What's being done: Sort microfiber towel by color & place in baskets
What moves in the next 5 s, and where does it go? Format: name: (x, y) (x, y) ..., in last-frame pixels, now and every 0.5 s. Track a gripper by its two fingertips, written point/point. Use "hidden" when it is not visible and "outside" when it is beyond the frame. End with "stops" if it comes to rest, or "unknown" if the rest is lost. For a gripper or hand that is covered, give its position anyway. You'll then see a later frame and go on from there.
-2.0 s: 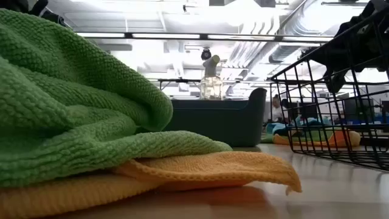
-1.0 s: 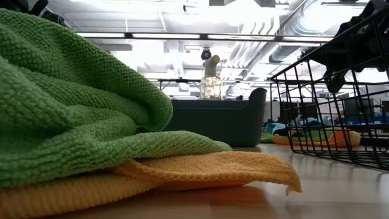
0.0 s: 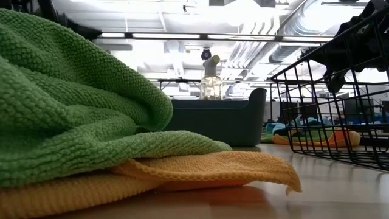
green microfiber towel: hidden hidden hidden hidden hidden (125, 85) (142, 40) (151, 13) (181, 18) (185, 27) (170, 22)
robot's left gripper: (103, 32)/(103, 32) (141, 29)/(141, 29) (117, 75)/(119, 75) (107, 94)/(116, 95) (115, 109)/(124, 108) (121, 94)/(122, 94) outside outside outside outside outside
robot's right gripper: (305, 55)/(305, 55) (305, 55)/(305, 55) (305, 55)/(305, 55) (305, 55)/(305, 55) (305, 55)/(305, 55) (305, 55)/(305, 55) (304, 55)/(304, 55) (307, 37)/(307, 37) outside outside outside

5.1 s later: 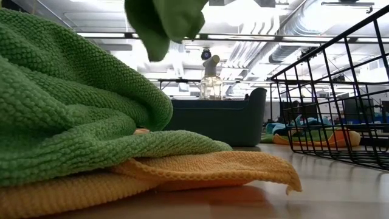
green microfiber towel: (165, 19) (233, 32) (349, 6) (368, 41) (359, 88) (343, 122) stops
teal microfiber towel: (295, 127) (295, 127) (295, 127) (295, 127) (295, 127) (295, 127) (295, 127) (295, 127) (289, 120) (259, 83) (229, 45)
robot's left gripper: outside outside (166, 16)/(167, 5) (168, 3)/outside outside (158, 3)/outside (141, 28)/(144, 19) (134, 54)/(138, 45) (147, 44)/(151, 35) outside outside
robot's right gripper: outside outside outside (370, 12)/(371, 13) outside/(381, 11) (303, 30)/(324, 45) (293, 95)/(316, 97) (283, 118)/(307, 126) (280, 112)/(281, 112) (259, 4)/(259, 4) outside

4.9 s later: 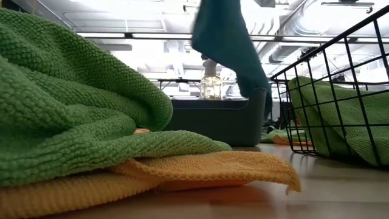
teal microfiber towel: (231, 46) (199, 47) (165, 51) (162, 44) (140, 39) (119, 33) (60, 16) (12, 7) hidden (2, 4) hidden

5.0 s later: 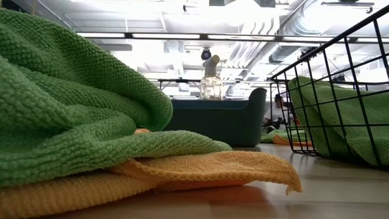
green microfiber towel: (74, 108) (74, 108) (74, 108) (74, 108) (74, 108) (74, 108) (74, 108) (89, 102) (127, 86) (166, 69) (202, 57)
robot's left gripper: outside outside outside outside outside (115, 45)/(111, 28) (86, 33)/outside (81, 75)/(6, 36) (85, 12)/(84, 11) outside outside
robot's right gripper: outside outside outside outside outside outside (278, 10)/(283, 22) (311, 19)/(313, 31) outside/(297, 9) outside outside

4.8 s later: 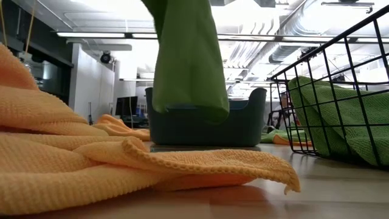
green microfiber towel: (188, 60) (222, 52) (256, 44) (296, 55) (338, 70) (372, 83) (372, 85) (372, 87) stops
robot's right gripper: outside outside outside outside outside outside outside (295, 69)/(317, 70) (310, 125)/(336, 125) (315, 130)/(339, 128) (318, 120)/(320, 120)

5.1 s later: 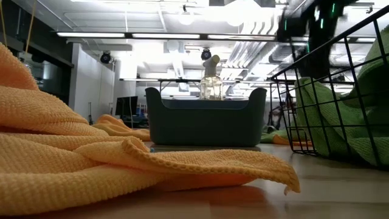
green microfiber towel: (343, 124) (343, 124) (343, 124) (343, 124) (344, 127) (347, 130) (349, 132) stops
green microfiber towel: (372, 88) (372, 88) (373, 97) (374, 106) (373, 113) (372, 119) (372, 122) stops
green microfiber towel: (297, 129) (301, 21) (337, 27) (372, 32) (359, 69) (348, 89) (347, 93) (350, 101) stops
robot's right gripper: (310, 100)/(310, 100) outside outside outside outside outside outside outside outside (290, 49)/(305, 58) (306, 115)/(326, 116)

